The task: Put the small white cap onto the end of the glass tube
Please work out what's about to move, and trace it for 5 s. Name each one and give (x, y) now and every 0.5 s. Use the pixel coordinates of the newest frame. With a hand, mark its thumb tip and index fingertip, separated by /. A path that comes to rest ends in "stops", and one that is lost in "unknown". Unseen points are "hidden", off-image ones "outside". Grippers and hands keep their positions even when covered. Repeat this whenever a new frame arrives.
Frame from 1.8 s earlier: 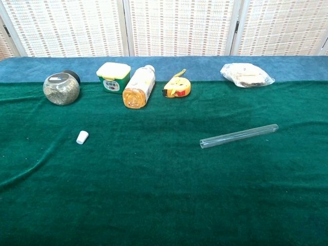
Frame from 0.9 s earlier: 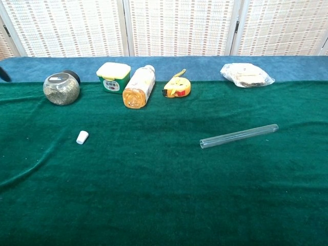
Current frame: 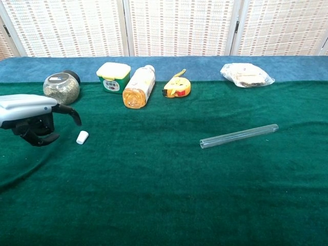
small white cap: (83, 137) (82, 138) (78, 141) (74, 144) (73, 144) (73, 144) (73, 144) (73, 144) (73, 142) (71, 131) (66, 129)
left hand: (59, 135)/(80, 125) (64, 139)/(83, 131) (64, 142)/(81, 136) (58, 142)/(75, 136) (64, 141)/(76, 135) (67, 146)/(78, 136) (67, 147)/(77, 136) (69, 146)/(76, 137) (70, 145)/(75, 137) (68, 133)/(72, 126) (63, 131)/(67, 124)
right hand: outside outside outside outside outside outside outside outside outside (326, 97)/(297, 71) (288, 118)/(264, 95)

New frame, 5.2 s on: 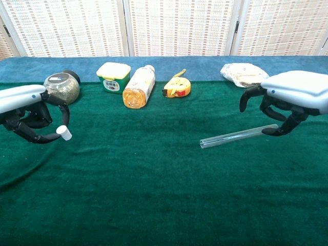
small white cap: (64, 133) (65, 137) (64, 137) (62, 134) (59, 112) (63, 77) (81, 54) (94, 47) (100, 48) (102, 50) (104, 53)
clear glass tube: (239, 136) (239, 136) (239, 136) (239, 137) (235, 127) (215, 108) (173, 96) (149, 90) (141, 87) (137, 85) (135, 86)
left hand: (60, 135)/(65, 127) (61, 139)/(66, 132) (61, 139)/(65, 132) (59, 136)/(63, 128) (55, 115)/(59, 106) (58, 81)/(61, 70) (75, 58)/(79, 46) (88, 50)/(92, 37) (94, 51)/(98, 39) (96, 54)/(99, 41) (97, 58)/(104, 38)
right hand: (262, 131)/(241, 111) (252, 141)/(236, 127) (245, 143)/(235, 133) (239, 142)/(233, 134) (236, 132)/(231, 125) (217, 115)/(213, 106) (175, 105)/(171, 96) (152, 99)/(150, 91) (145, 97)/(143, 88) (141, 95)/(140, 85) (137, 95)/(136, 85)

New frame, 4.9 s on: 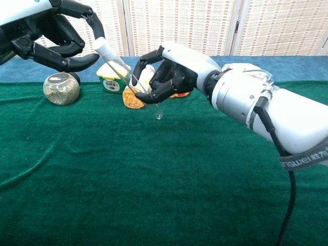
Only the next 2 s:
small white cap: (105, 50) (113, 71) (156, 114) (174, 136) (175, 138)
clear glass tube: (133, 85) (150, 91) (197, 110) (209, 128) (210, 129)
left hand: (98, 56)/(101, 40) (88, 69)/(107, 32) (66, 87)/(81, 37) (57, 97)/(73, 51) (34, 96)/(49, 56)
right hand: (136, 94)/(134, 85) (153, 99)/(151, 90) (198, 115)/(195, 107) (218, 126)/(212, 118) (242, 104)/(226, 88)

